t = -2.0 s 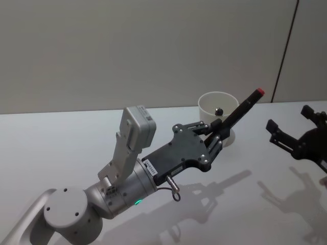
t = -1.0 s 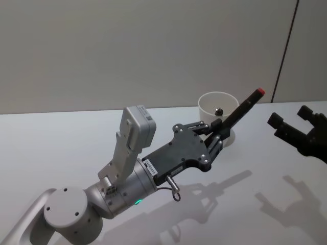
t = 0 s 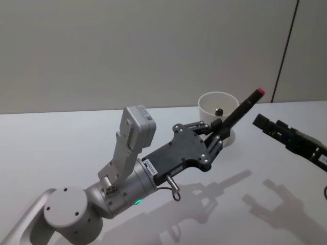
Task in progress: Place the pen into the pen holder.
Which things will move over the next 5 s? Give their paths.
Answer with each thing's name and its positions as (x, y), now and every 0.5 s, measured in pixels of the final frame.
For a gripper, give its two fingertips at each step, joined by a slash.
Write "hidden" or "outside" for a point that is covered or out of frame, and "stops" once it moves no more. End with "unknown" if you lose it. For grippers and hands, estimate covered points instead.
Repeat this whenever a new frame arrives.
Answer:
right gripper: (256, 118)/(277, 124) (248, 114)/(266, 122) (242, 107)/(256, 117) (235, 106)/(247, 116) (230, 108)/(243, 119) (227, 105)/(240, 118) (224, 103)/(237, 117) (223, 103)/(237, 117) (225, 104)/(236, 116) (228, 107)/(235, 114) (230, 108)/(234, 113)

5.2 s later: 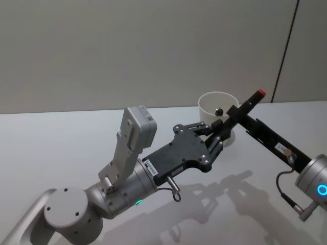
black pen with red ends: (234, 119) (235, 121) (238, 115) (247, 100) (256, 78) (255, 63) (247, 62) (234, 70) (228, 80) (227, 97) (224, 119)
left gripper: (221, 121)/(229, 132) (217, 115)/(236, 134) (212, 111)/(239, 139) stops
right gripper: (230, 108)/(234, 113) (231, 109)/(234, 114) (235, 102)/(238, 108) (246, 86)/(249, 92) (254, 65)/(259, 70) (251, 53)/(259, 55) (242, 53)/(251, 53) (228, 61)/(238, 60) (222, 72)/(233, 71) (220, 83)/(235, 79) (215, 89)/(239, 78)

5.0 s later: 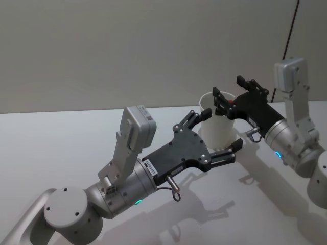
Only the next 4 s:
left gripper: (211, 110)/(241, 141) (211, 110)/(241, 141) (211, 110)/(241, 141) (207, 109)/(238, 138) (196, 104)/(228, 131) (172, 96)/(204, 118) (146, 87)/(181, 105) (137, 84)/(173, 101) (135, 83)/(171, 101)
right gripper: (215, 89)/(239, 78) (214, 86)/(246, 72) (223, 73)/(257, 61) (233, 76)/(267, 64) (243, 89)/(278, 78) (250, 109)/(287, 99) (252, 112)/(288, 102) stops

